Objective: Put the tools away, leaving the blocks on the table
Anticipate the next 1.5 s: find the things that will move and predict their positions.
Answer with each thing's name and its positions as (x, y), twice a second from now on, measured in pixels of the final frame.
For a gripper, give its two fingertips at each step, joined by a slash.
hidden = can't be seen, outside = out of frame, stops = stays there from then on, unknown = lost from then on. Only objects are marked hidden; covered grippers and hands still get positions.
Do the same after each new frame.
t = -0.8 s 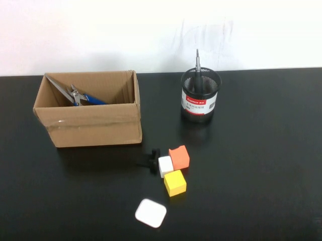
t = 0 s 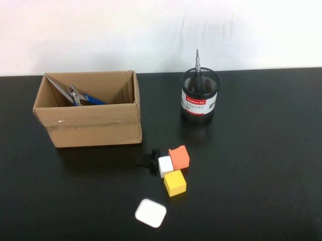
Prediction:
robot's left gripper: outside outside (3, 229)/(3, 229) (4, 229)/(4, 229)

